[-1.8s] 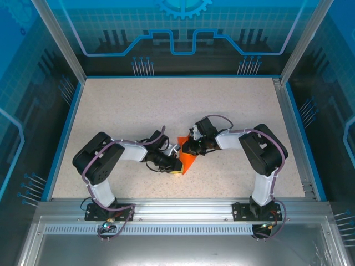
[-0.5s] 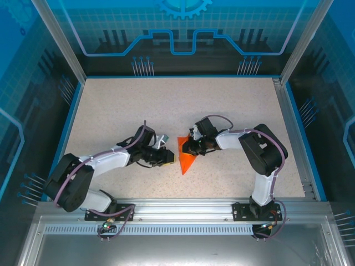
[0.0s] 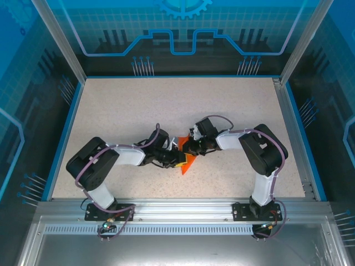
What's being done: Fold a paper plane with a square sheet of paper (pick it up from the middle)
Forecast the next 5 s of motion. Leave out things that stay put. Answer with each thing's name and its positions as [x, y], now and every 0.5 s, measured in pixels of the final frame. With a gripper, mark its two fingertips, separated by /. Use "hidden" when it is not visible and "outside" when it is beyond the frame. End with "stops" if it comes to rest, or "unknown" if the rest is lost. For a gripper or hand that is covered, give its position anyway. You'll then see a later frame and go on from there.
robot's left gripper: [185, 163]/[187, 162] [186, 166]/[188, 165] [185, 170]/[188, 169] [185, 172]/[186, 171] [183, 176]/[185, 175] [171, 167]/[174, 166] [181, 156]/[183, 154] [182, 159]/[184, 158] [182, 161]/[182, 161] stops

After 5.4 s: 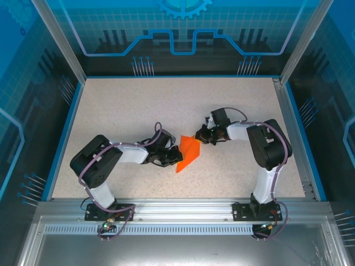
robot's right gripper: [196, 139]/[196, 139] [198, 130]/[198, 130] [189, 143]/[189, 143] [196, 136]/[197, 136] [189, 134]/[190, 134] [188, 148]/[188, 148] stops

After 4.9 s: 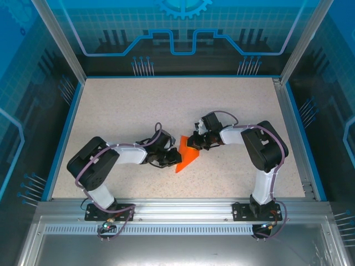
robot's left gripper: [180, 162]/[181, 162] [187, 149]/[189, 147] [186, 158]/[188, 156] [183, 163]/[185, 161] [179, 169]/[182, 167] [173, 178]/[176, 177] [178, 162]/[181, 161] [181, 160]/[184, 159] stops

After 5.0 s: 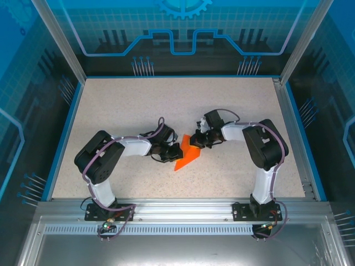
orange folded paper: [189, 150] [189, 150] [189, 150] [190, 152] [190, 152] [190, 152] [190, 152] [188, 151] [191, 141] [204, 134] [196, 139]
robot's left gripper: [181, 159]/[182, 159] [181, 159]/[182, 159] [182, 159]/[183, 159] [186, 161]/[188, 160] [186, 162]/[188, 161] [185, 162]/[188, 161] [185, 162]/[187, 160] [184, 161]/[186, 160] [175, 154]/[177, 153] [148, 155]/[152, 152] [136, 158]/[142, 154]
robot's right gripper: [190, 145]/[190, 145] [197, 134]/[198, 135] [203, 131]/[206, 133] [199, 152]/[204, 154] [199, 153]/[204, 155] [195, 150]/[199, 153] [193, 150]/[197, 152] [188, 147]/[191, 149] [191, 138]/[192, 138] [203, 128]/[204, 127] [179, 147]/[185, 144]

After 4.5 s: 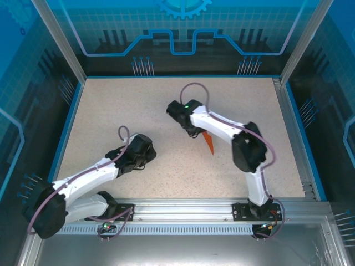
orange folded paper: [204, 134] [196, 139] [188, 145] stops
robot's left gripper: [147, 155]/[152, 152] [136, 158]/[142, 154] [141, 159]/[148, 155] [156, 158]/[163, 155] [164, 156]/[170, 151] [170, 153]/[176, 149] [173, 152]/[178, 147] [176, 148]/[179, 144] [177, 144]/[179, 141] stops
robot's right gripper: [203, 128]/[204, 127] [178, 147]/[184, 144] [180, 139]/[185, 140] [187, 143]/[189, 144] [189, 145]/[190, 146] [189, 144]/[190, 146] [189, 144]/[191, 146] [189, 144]/[191, 146] [189, 145]/[191, 146] [195, 141]/[201, 144] [187, 157]/[194, 154]

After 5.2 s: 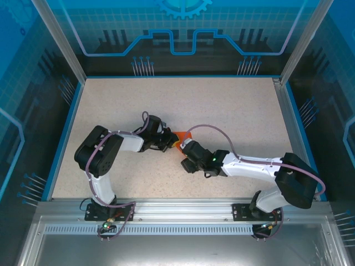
robot's right gripper: [186, 162]/[194, 156] [183, 160]/[189, 155] [187, 159]/[191, 156] [189, 158]/[189, 157] [191, 159]/[191, 159] stops

